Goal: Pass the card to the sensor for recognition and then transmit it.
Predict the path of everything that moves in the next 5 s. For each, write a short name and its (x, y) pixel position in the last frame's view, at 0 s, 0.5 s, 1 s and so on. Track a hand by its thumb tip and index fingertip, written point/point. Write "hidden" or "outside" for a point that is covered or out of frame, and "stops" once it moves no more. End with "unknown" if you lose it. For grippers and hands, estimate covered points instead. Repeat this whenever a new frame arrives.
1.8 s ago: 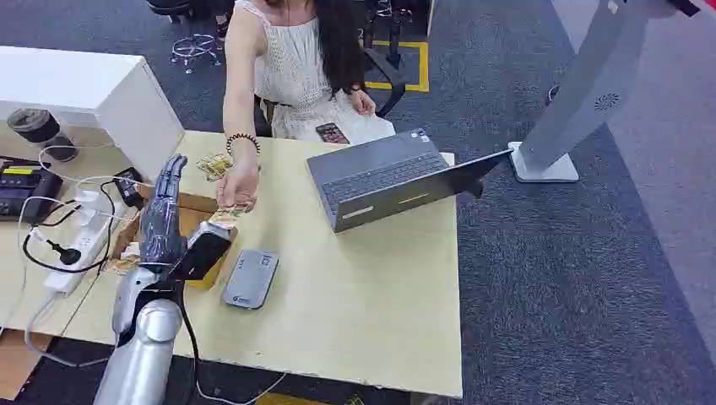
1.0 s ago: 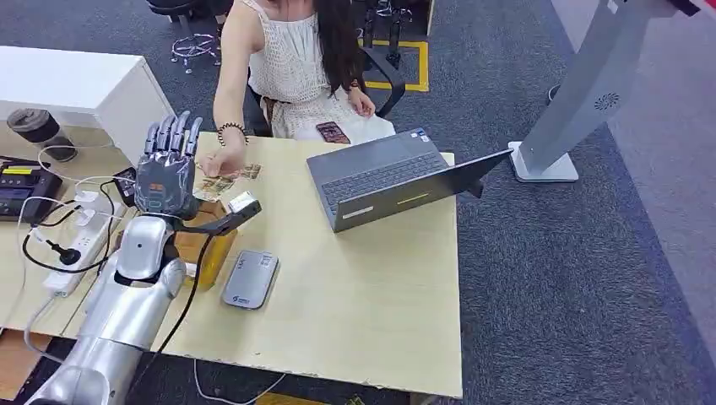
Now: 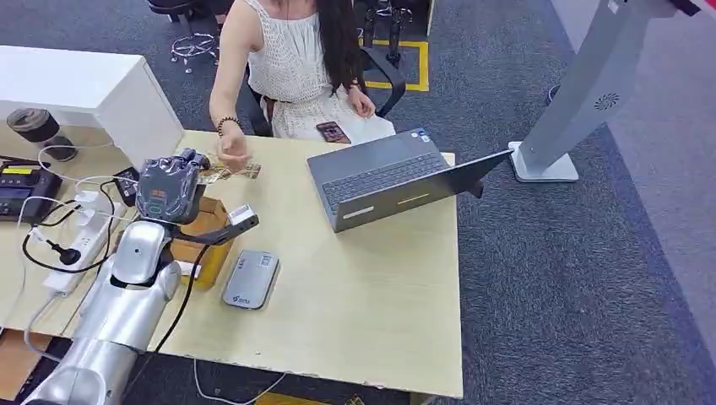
brownish printed card: (208, 166) (236, 229) (254, 249) (261, 252) (240, 175) (233, 125) hidden hidden hidden (214, 171) (214, 171)
robot hand: (206, 171)/(207, 159) (237, 235)/(239, 219) (253, 253)/(253, 237) (259, 255)/(258, 238) (237, 180)/(238, 163) (220, 140)/(218, 102) (231, 183)/(227, 123) (227, 232)/(221, 167) (202, 263)/(194, 199) (178, 293)/(168, 230) (160, 292)/(144, 228)
human hand on the left: (222, 149)/(223, 163) (274, 163)/(265, 185) (271, 165)/(260, 184) (271, 166)/(259, 184) (243, 156)/(245, 169) (227, 130)/(228, 140) (221, 134)/(212, 144) (226, 150)/(214, 160) (239, 156)/(228, 168) (253, 161)/(242, 176) (254, 160)/(244, 172)
human hand on the right: (357, 112)/(365, 117) (346, 119)/(352, 126) stops

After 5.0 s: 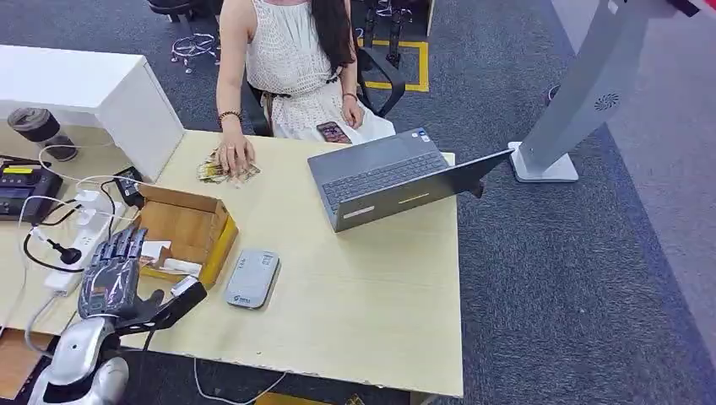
beige printed card: hidden hidden (180, 273) (180, 273) (180, 273) (180, 273) (180, 273) (181, 271) (170, 265) (174, 256) (182, 187)
robot hand: (160, 292)/(144, 228) (156, 286)/(151, 251) (153, 282)/(154, 265) (156, 286)/(152, 250) (163, 292)/(152, 228) (171, 294)/(162, 231) (177, 295)/(170, 233) (177, 288)/(172, 239) (173, 275)/(177, 260) (172, 263)/(174, 248) (175, 193)/(176, 176)
human hand on the left: (254, 160)/(244, 172) (253, 161)/(243, 173) (253, 161)/(243, 173) (247, 156)/(237, 168) (234, 150)/(225, 161) (227, 154)/(219, 165) (221, 157)/(215, 168) (220, 158)/(214, 170) (220, 158)/(214, 170) (204, 153)/(206, 167) (191, 140)/(194, 170)

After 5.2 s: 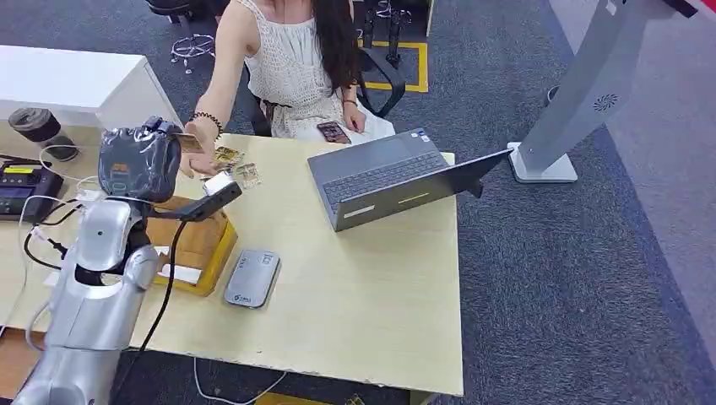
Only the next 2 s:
beige printed card: (187, 143) (194, 135) (237, 176) (246, 185) (246, 185)
robot hand: (178, 150)/(179, 131) (185, 140)/(173, 78) (197, 214)/(159, 151) (106, 313)/(75, 295) outside
human hand on the left: (187, 133)/(188, 173) (186, 130)/(182, 136) (224, 140)/(221, 151) (264, 146)/(251, 163) (283, 148)/(270, 171)

